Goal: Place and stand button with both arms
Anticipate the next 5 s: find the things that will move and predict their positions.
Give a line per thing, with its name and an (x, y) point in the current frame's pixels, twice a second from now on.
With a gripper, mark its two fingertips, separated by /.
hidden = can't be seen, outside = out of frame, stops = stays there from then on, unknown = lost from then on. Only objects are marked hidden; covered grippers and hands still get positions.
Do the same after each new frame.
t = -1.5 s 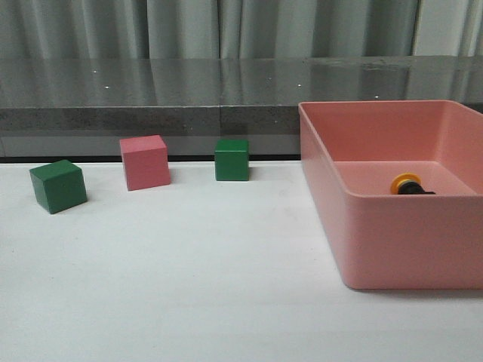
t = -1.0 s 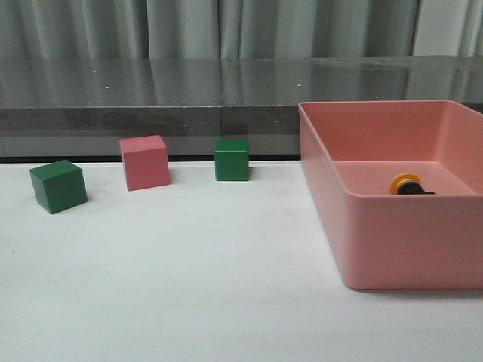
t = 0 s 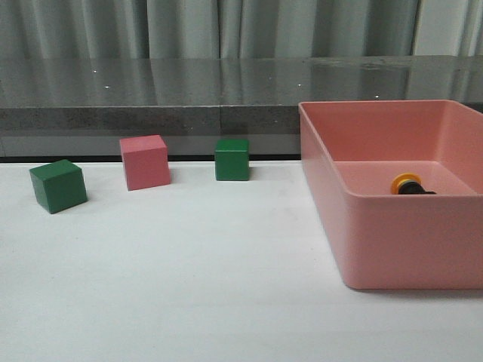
yellow-capped push button: (417, 195) (417, 195) (417, 195) (417, 195) (417, 195) (415, 182) (409, 117) (320, 57) (204, 117) (170, 206) (172, 229)
robot's right gripper: outside outside outside (471, 96)/outside (443, 179)/outside (435, 211)/(472, 213) (441, 182)/(474, 184) (359, 39)/(384, 35) (224, 109)/(237, 93) (195, 220)/(201, 198) (195, 229)/(200, 207)

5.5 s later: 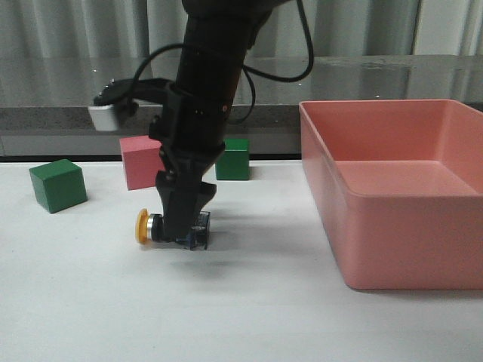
robot's left gripper: outside outside outside outside outside outside outside outside outside outside/(9, 88) (94, 119)/(112, 134)
robot's right gripper: (192, 209)/(199, 176) (280, 32)/(295, 24) outside outside stops

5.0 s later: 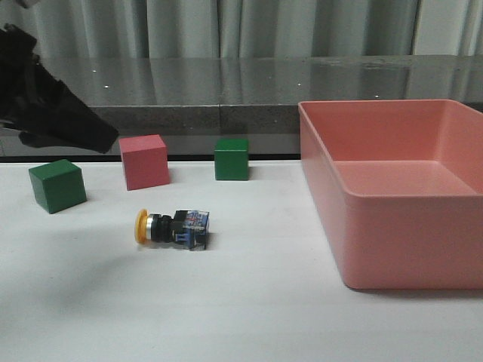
yellow-capped push button: (172, 229) (172, 229) (172, 229) (179, 226) (167, 187) (133, 121) (119, 153) (125, 194) (124, 194) (122, 207) (125, 209)
robot's left gripper: (94, 119)/(112, 134) (141, 178)/(150, 204) (159, 207)/(166, 235) (167, 223)/(171, 241) (156, 222)/(156, 236) (120, 98)/(115, 108) (97, 126)/(85, 142) (117, 175)/(106, 194) (113, 168)/(104, 187) (116, 176)/(108, 195) (117, 189)/(109, 208)

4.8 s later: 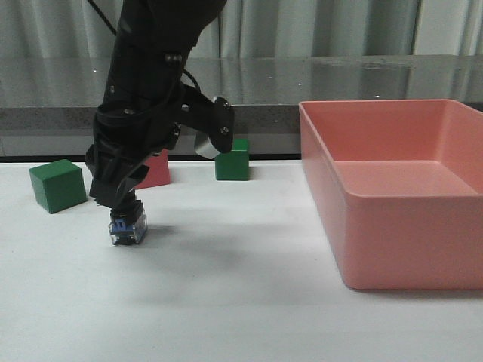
robot's left gripper: (117, 186)/(109, 205) (117, 189)/(110, 208) (119, 192)/(111, 212) (122, 184)/(106, 223) (128, 163)/(117, 202) (101, 70)/(99, 95) outside outside outside stops

